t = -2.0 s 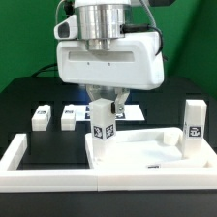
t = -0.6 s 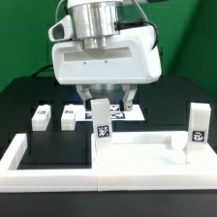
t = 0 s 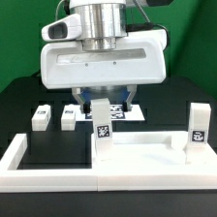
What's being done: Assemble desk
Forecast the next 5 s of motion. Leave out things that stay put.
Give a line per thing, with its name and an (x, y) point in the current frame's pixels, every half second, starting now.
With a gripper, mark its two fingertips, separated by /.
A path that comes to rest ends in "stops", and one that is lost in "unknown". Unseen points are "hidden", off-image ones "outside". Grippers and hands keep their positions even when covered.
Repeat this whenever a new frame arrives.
white desk leg: (102, 131) (103, 131) (103, 132) (103, 132) (103, 132) (103, 132) (106, 132) (104, 133) stops
gripper: (87, 113)/(125, 111) (96, 112)/(112, 113) (100, 112)/(108, 115) (107, 112)/(108, 116) (99, 113)/(119, 117) (92, 115)/(127, 116) (93, 116)/(129, 115) (102, 115)/(117, 117) (117, 115)/(122, 119) (117, 114)/(121, 121) (103, 115)/(128, 119)

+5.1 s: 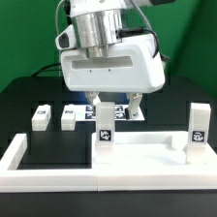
gripper: (102, 115)/(129, 118) (85, 117)/(124, 116) (96, 116)/(113, 117) (98, 115)/(109, 118) (102, 114)/(104, 118) (98, 116)/(123, 121) (92, 118)/(126, 119) (89, 118)/(122, 117) (96, 118)/(111, 119) (105, 115)/(110, 119) (108, 115)/(106, 120)

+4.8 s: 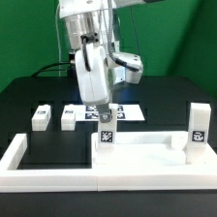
gripper: (106, 115)/(106, 120) (102, 115)/(110, 122) (97, 117)/(120, 122) (89, 118)/(127, 116) (97, 117)/(114, 117) (99, 115)/(109, 118) (104, 113)/(103, 118) (107, 113)/(102, 119) (117, 97)/(109, 106) (141, 84)/(138, 92) (152, 90)/(152, 100)

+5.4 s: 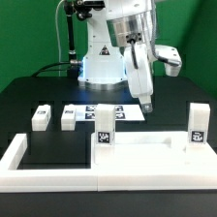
white desk leg: (105, 136) (105, 136) (105, 136) (105, 136) (105, 136) (104, 135) (104, 135) (107, 136) (110, 136) hidden hidden
white desk top: (152, 156) (152, 156) (152, 156) (152, 156) (151, 155) (150, 154) (149, 154) (144, 151) (140, 149) (140, 146) (141, 144)
white desk leg: (198, 134) (198, 134) (198, 134) (198, 134) (197, 134) (196, 133) (196, 133) (192, 128) (188, 124) (184, 122) (180, 121)
gripper: (148, 98)/(149, 109) (143, 104)/(145, 115) (131, 122)/(133, 133) (137, 131)/(140, 143) (136, 132)/(139, 144) (137, 137)/(138, 138) (137, 137)/(138, 138) (129, 137)/(129, 138) (119, 135)/(121, 136) (106, 135)/(108, 135) (104, 135)/(107, 136)

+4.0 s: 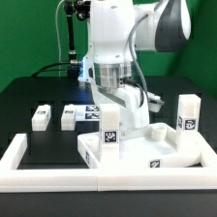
white desk leg: (110, 136) hidden hidden hidden hidden hidden (85, 104) (89, 110) (92, 112) (98, 113) (104, 115)
white desk top: (140, 149) (140, 146) (141, 144) (141, 141) (134, 138) (126, 136) (118, 136) (131, 143) (138, 145) (143, 147) (150, 150)
white desk leg: (188, 124) (184, 122) (180, 121) (177, 120) (177, 113) (171, 109) (158, 106) hidden hidden hidden (181, 114)
gripper: (119, 135)/(121, 136) (106, 135)/(108, 135) (104, 135)/(107, 136) (106, 139)/(109, 139) (108, 141)/(110, 141) (108, 141)/(109, 141) (118, 146)/(119, 145) (128, 148)/(127, 147) (146, 157)/(146, 156) (151, 158)/(150, 157) (157, 161)/(156, 160)

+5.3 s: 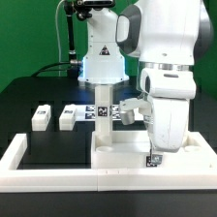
gripper: (156, 162)/(155, 161) (157, 165)/(156, 164) (155, 166)/(154, 164) (157, 171)/(151, 159) (156, 172)/(151, 159) (155, 152)/(150, 140) (152, 130)/(157, 123) (97, 117)/(116, 112) (72, 113)/(103, 111) (31, 111)/(68, 110) (15, 107)/(52, 109)

